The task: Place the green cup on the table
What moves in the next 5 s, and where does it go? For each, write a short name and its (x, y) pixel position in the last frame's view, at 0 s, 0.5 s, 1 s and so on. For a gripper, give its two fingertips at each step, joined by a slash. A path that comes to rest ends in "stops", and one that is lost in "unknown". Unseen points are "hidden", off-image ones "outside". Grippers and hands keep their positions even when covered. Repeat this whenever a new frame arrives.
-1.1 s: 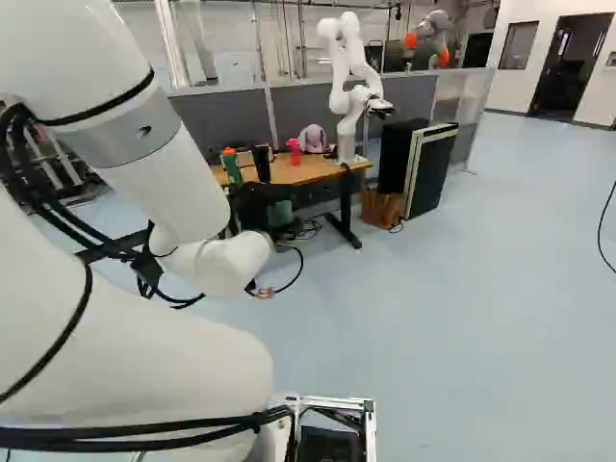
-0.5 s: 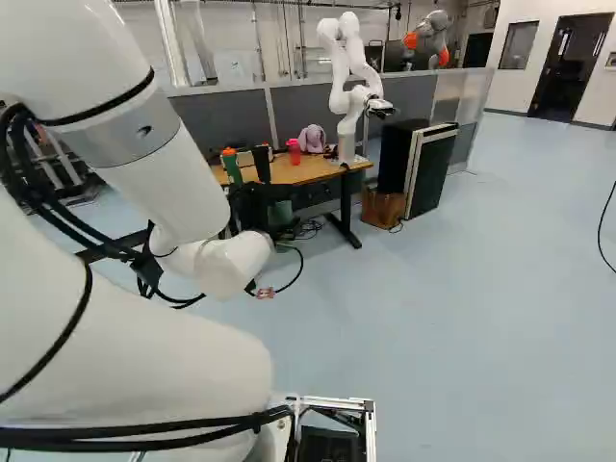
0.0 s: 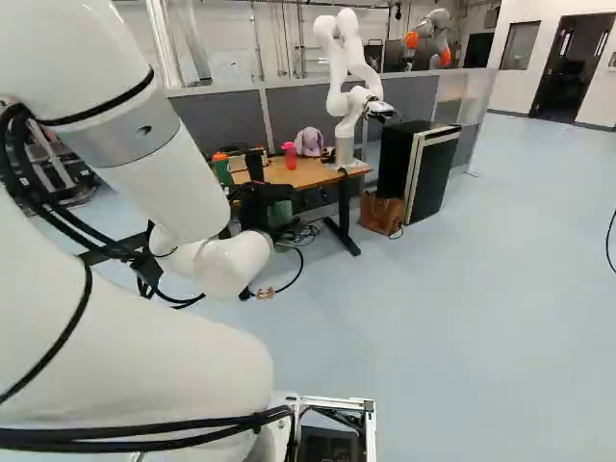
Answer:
green cup: (279, 223) (279, 223) (279, 223) (280, 221) (283, 213) (284, 205) (272, 198) (264, 196) (263, 199) (263, 202) (263, 206)
black robot gripper: (269, 216)/(295, 223) (269, 216)/(295, 223) (269, 216)/(295, 223) (270, 213)/(296, 221) (273, 206)/(299, 214) (274, 199)/(299, 206) (263, 193)/(287, 199) (255, 192)/(279, 197) (253, 193)/(277, 199) (253, 196)/(277, 201) (253, 199)/(277, 204)

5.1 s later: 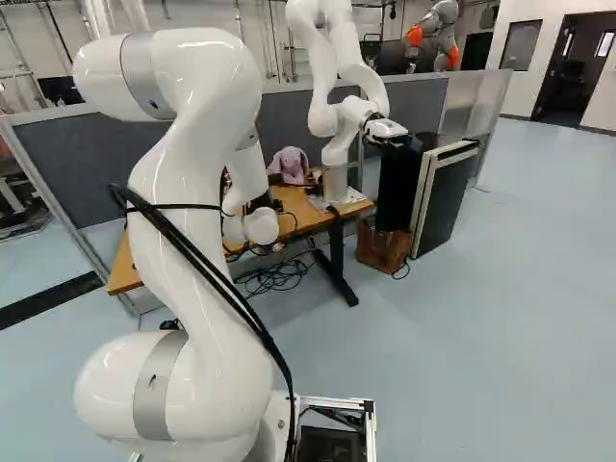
black robot gripper: (253, 199)/(277, 204) (246, 196)/(286, 203) (244, 194)/(288, 201) (241, 191)/(286, 198) (238, 190)/(284, 197) (235, 196)/(283, 204) (236, 200)/(286, 209) (242, 203)/(293, 212) (247, 206)/(300, 215) (252, 210)/(307, 219) (255, 213)/(310, 223)

